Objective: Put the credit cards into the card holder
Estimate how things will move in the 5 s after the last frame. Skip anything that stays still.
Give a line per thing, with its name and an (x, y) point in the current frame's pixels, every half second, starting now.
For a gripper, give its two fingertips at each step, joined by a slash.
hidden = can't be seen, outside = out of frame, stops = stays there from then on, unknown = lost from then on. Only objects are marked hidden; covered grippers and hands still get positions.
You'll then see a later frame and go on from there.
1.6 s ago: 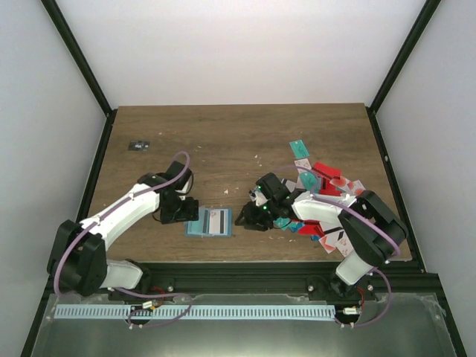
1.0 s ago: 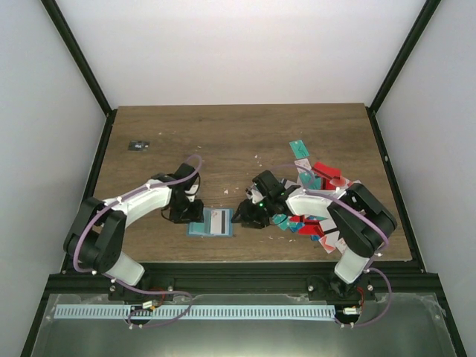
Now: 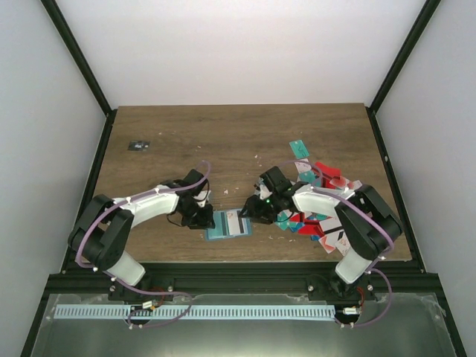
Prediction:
robot's left gripper: (208, 227)/(214, 227) (209, 227)/(214, 227) (212, 227)/(217, 227) (216, 228)/(221, 228) (218, 228)/(222, 228) (210, 231)/(217, 230) (200, 230)/(209, 229) (216, 235)/(225, 236) (220, 242)/(230, 244) (217, 237)/(227, 240) (218, 232)/(225, 235)
robot's right gripper: (240, 215)/(251, 219) (239, 217)/(250, 221) (234, 214)/(243, 218) (223, 218)/(232, 221) (218, 219)/(227, 223) (217, 222)/(225, 225) (218, 224)/(226, 226) (226, 227)/(234, 228) stops

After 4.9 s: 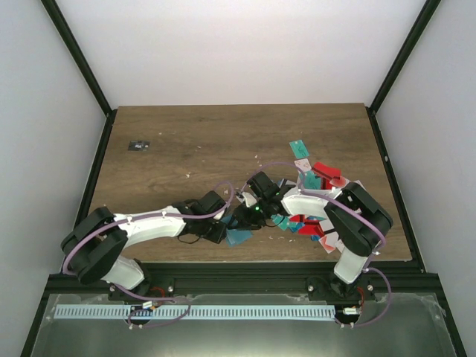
robot's left gripper: (218, 232)/(225, 235) (221, 230)/(222, 230) (214, 228)/(216, 228) (192, 228)/(200, 227) (198, 220)/(207, 219) (198, 202)/(206, 201) (199, 202)/(208, 200) (204, 201)/(213, 200) (210, 204)/(219, 203) (219, 209)/(227, 209) (214, 220)/(219, 220)
robot's right gripper: (229, 228)/(238, 229) (230, 229)/(238, 230) (228, 230)/(236, 231) (226, 229)/(235, 231) (226, 229)/(234, 230) (225, 227)/(234, 228) (224, 226)/(234, 227) (226, 224)/(235, 225) (231, 227)/(240, 228) (234, 230)/(244, 232) (238, 236)/(248, 239)

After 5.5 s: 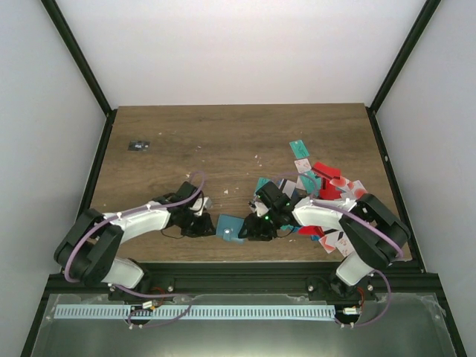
robot's left gripper: (211, 233)/(215, 233) (211, 221)/(220, 221) (213, 227)/(223, 227) (214, 229)/(220, 229) stops
robot's right gripper: (239, 236)/(248, 238) (239, 234)/(248, 237) (237, 235)/(246, 237) (230, 234)/(239, 235) (229, 233)/(239, 232) (225, 228)/(234, 227) (224, 228)/(231, 228) (228, 229)/(228, 229) (230, 228)/(230, 228) stops

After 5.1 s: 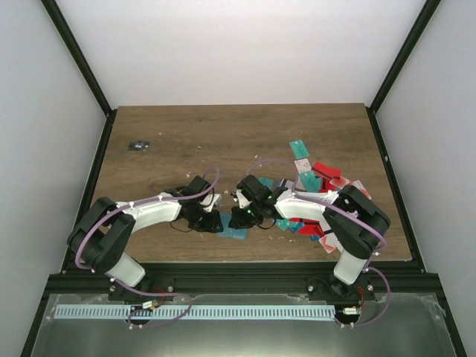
blue card holder: (233, 226) (231, 226) (231, 226) (231, 226) (231, 226) (231, 226) (232, 226) (232, 228) (231, 238) stops
robot's left gripper: (217, 230)/(222, 230) (217, 230)/(222, 230) (217, 230)/(222, 230) (217, 230)/(222, 230) (217, 230)/(222, 230) (216, 229)/(222, 230) (211, 229)/(217, 229) (210, 242)/(215, 242) (214, 233)/(219, 233) (207, 222)/(213, 223) (222, 223)/(227, 223)
robot's right gripper: (231, 225)/(231, 225) (233, 229)/(233, 229) (232, 228)/(233, 228) (233, 228)/(233, 228) (234, 230)/(234, 230) (227, 227)/(233, 227) (232, 213)/(240, 214) (234, 210)/(241, 211) (238, 234)/(246, 235) (235, 229)/(243, 230) (226, 230)/(232, 230)

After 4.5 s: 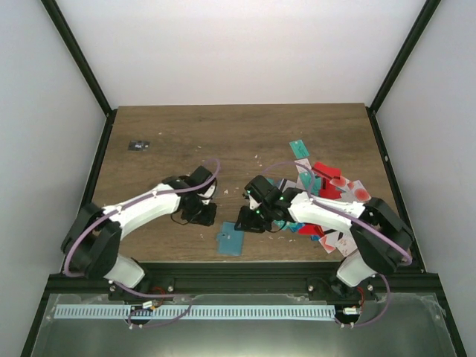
robot's left gripper: (207, 221)/(213, 222) (222, 223)/(228, 223) (223, 226)/(228, 226) (222, 228)/(227, 228) (222, 229)/(227, 229) (222, 229)/(227, 229) (220, 229)/(225, 230) (220, 229)/(225, 230) (220, 229)/(225, 230) (220, 229)/(225, 230) (223, 223)/(225, 223)
robot's right gripper: (235, 228)/(242, 229) (226, 230)/(232, 231) (226, 234)/(231, 235) (225, 236)/(230, 237) (224, 235)/(227, 235) (225, 235)/(225, 235) (226, 235)/(226, 236) (227, 236)/(227, 236) stops

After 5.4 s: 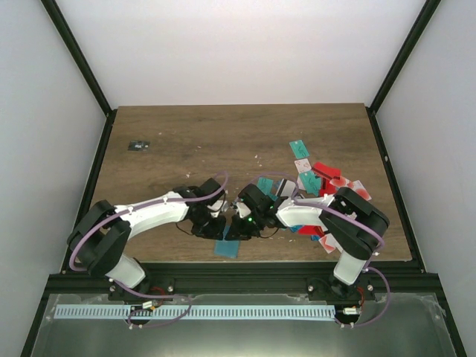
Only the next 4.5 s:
robot's left gripper: (221, 238)/(222, 238) (222, 240)/(222, 240) (222, 243)/(223, 243) (215, 225)/(225, 226) (180, 177)/(207, 178) (152, 161)/(180, 161) (131, 176)/(158, 171) (131, 171)/(157, 167) (133, 165)/(159, 163) (133, 164)/(159, 162)
robot's right gripper: (227, 239)/(227, 239) (226, 240)/(226, 240) (226, 241)/(227, 241) (225, 236)/(245, 235) (256, 177)/(285, 180) (299, 173)/(329, 178) (316, 181)/(344, 186) (314, 170)/(342, 172) (311, 165)/(338, 164) (310, 165)/(337, 164)

